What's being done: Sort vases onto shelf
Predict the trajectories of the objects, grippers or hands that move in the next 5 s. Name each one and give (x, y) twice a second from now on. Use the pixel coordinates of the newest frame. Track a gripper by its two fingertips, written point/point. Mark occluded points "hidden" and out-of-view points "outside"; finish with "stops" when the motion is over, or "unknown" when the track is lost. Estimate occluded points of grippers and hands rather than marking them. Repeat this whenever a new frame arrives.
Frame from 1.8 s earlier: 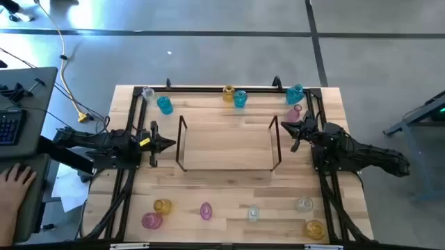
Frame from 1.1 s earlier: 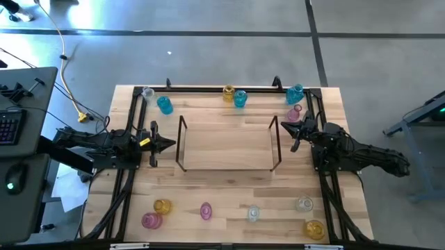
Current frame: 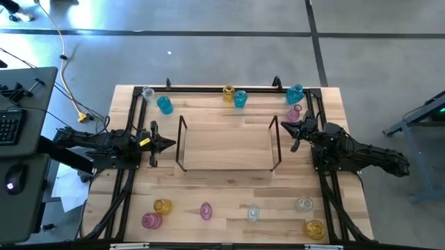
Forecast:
robot's right gripper: (281, 123)/(281, 123) (281, 123)/(281, 123) (281, 123)/(281, 123) (282, 121)/(282, 121) (297, 105)/(297, 105) (305, 89)/(305, 89) (294, 87)/(301, 85) (291, 86)/(302, 86) stops

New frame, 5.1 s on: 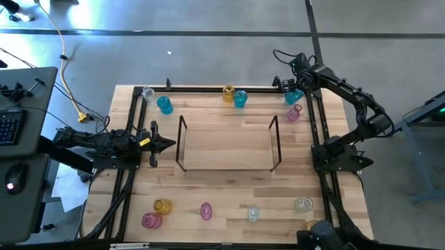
teal square glass vase: (294, 94) (294, 94) (294, 94) (294, 94) (294, 94) (294, 94) (294, 94) (294, 94) (292, 94) (292, 93) (282, 87)
robot's right gripper: (294, 87)/(304, 86) (293, 88)/(304, 85) (294, 87)/(304, 84) (291, 88)/(302, 85) (291, 90)/(301, 87) (292, 90)/(301, 87) (294, 92)/(304, 88) (290, 90)/(300, 87) (291, 91)/(298, 89) (292, 93)/(299, 90) (285, 83)/(293, 79)

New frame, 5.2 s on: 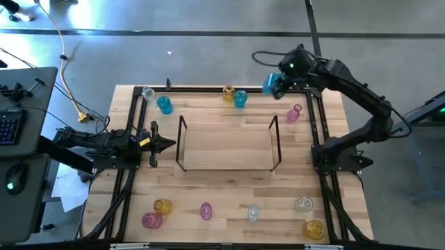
teal square glass vase: (274, 83) (252, 116) (250, 125) (254, 126) (257, 128) (256, 129) (255, 129) (254, 133) stops
robot's right gripper: (275, 83)/(282, 78) (254, 116)/(258, 108) (250, 129)/(254, 121) (252, 127)/(257, 120) (254, 128)/(258, 121) (253, 129)/(258, 122) (251, 129)/(256, 122) (251, 133)/(256, 126) (252, 134)/(257, 127) stops

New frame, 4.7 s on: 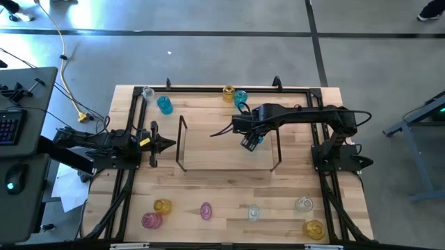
robot's right gripper: (253, 136)/(259, 126) (253, 137)/(259, 127) (253, 137)/(259, 127) (255, 137)/(260, 127) (254, 136)/(260, 127) (252, 132)/(258, 123) (246, 138)/(246, 137) (244, 147)/(244, 147) (247, 143)/(248, 142) (249, 139)/(249, 138) (250, 135)/(250, 135)

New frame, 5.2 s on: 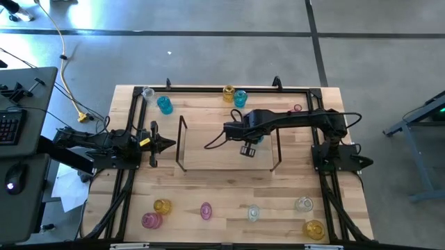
robot's left gripper: (176, 143)/(176, 143) (176, 143)/(176, 143) (176, 143)/(176, 143) (176, 143)/(176, 143) (176, 142)/(176, 143) (176, 142)/(176, 142) (167, 116)/(167, 116) (161, 104)/(161, 104) (167, 99)/(167, 99) (162, 96)/(163, 97) (161, 96)/(164, 100)
robot's right gripper: (252, 135)/(252, 135) (253, 134)/(253, 134) (253, 133)/(253, 133) (243, 135)/(243, 135) (234, 133)/(234, 133) (257, 111)/(257, 111) (261, 108)/(261, 108) (260, 106)/(260, 106) (255, 108)/(255, 108) (253, 111)/(253, 111) (253, 112)/(253, 112)

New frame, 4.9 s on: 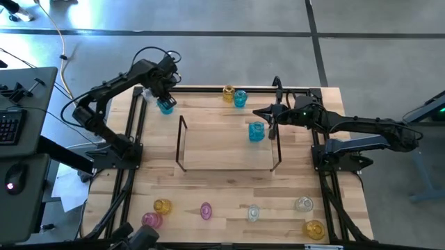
teal cylindrical glass vase: (165, 105) (165, 105) (165, 105) (161, 107) (157, 97) (184, 95) (206, 107) (222, 140) (225, 149) stops
robot's left gripper: (161, 96)/(164, 100) (161, 97)/(164, 100) (163, 101)/(164, 102) (158, 104)/(159, 104) (154, 93)/(154, 94) (174, 80)/(175, 80) (207, 111)/(207, 112) (221, 141)/(221, 141) (225, 148)/(225, 149) (225, 148)/(225, 151) (228, 145)/(227, 149)

